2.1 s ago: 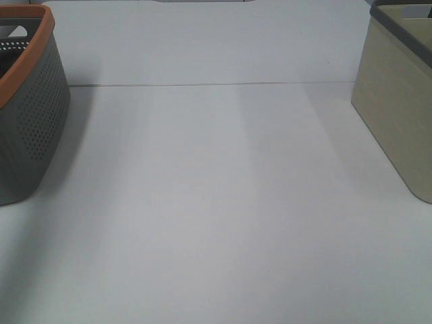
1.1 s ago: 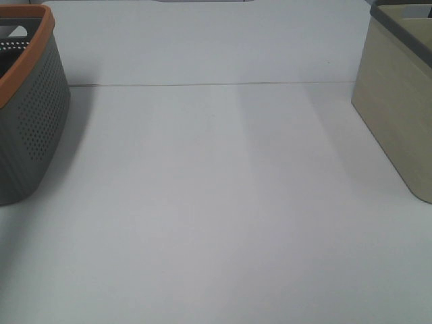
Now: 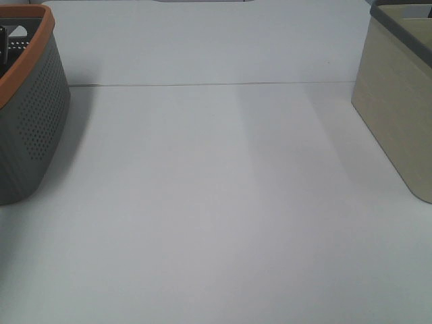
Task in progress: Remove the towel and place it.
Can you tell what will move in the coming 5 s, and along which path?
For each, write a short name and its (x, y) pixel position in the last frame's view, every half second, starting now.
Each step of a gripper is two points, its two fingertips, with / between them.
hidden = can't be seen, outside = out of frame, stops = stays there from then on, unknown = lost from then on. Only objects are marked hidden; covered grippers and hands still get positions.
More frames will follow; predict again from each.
dark navy towel: (5, 62) (5, 62) (5, 62) (5, 62) (5, 60) (5, 53) (4, 44) (19, 30) (93, 37) (194, 57) (206, 72)
right gripper: outside outside outside outside outside outside outside outside outside (399, 144)/(401, 135) (348, 102)/(351, 93)

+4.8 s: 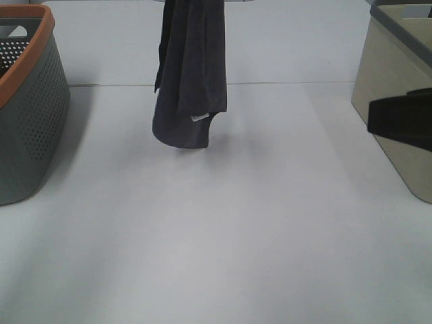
dark navy towel: (192, 69) (225, 77) (217, 73) (222, 75) (218, 76) (213, 76) (215, 76) (214, 78) (210, 83) (205, 88) (202, 82)
right gripper: (368, 122)/(370, 112) (320, 76)/(323, 68) (292, 70)/(294, 63) (245, 114)/(251, 108) (199, 125)/(209, 119) (174, 120)/(184, 113) (186, 114)/(192, 108) (209, 99)/(212, 94) (242, 73)/(245, 68) (276, 47)/(278, 42) (287, 24)/(289, 19)

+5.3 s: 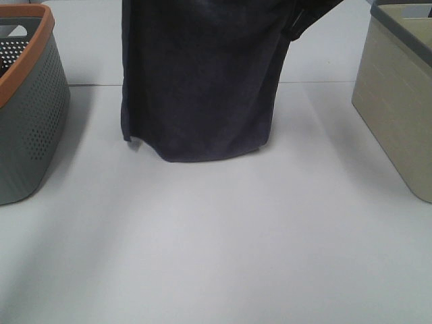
dark navy towel: (201, 73) (225, 31) (225, 71) (223, 115) (227, 134) (222, 151) (218, 161) (216, 173) stops
left gripper: outside outside (161, 49)/(166, 47) (153, 102)/(158, 101) (132, 158)/(137, 157) (115, 185)/(120, 185) (105, 195)/(114, 197) (98, 189)/(117, 200) (97, 159)/(137, 174) (102, 97)/(155, 106) outside
right gripper: (283, 14)/(285, 8) outside (299, 83)/(304, 87) (308, 136)/(313, 138) (319, 171)/(324, 171) (316, 201)/(322, 201) (305, 208)/(315, 209) (297, 213)/(320, 215) (292, 189)/(331, 192) (291, 108)/(340, 117) outside

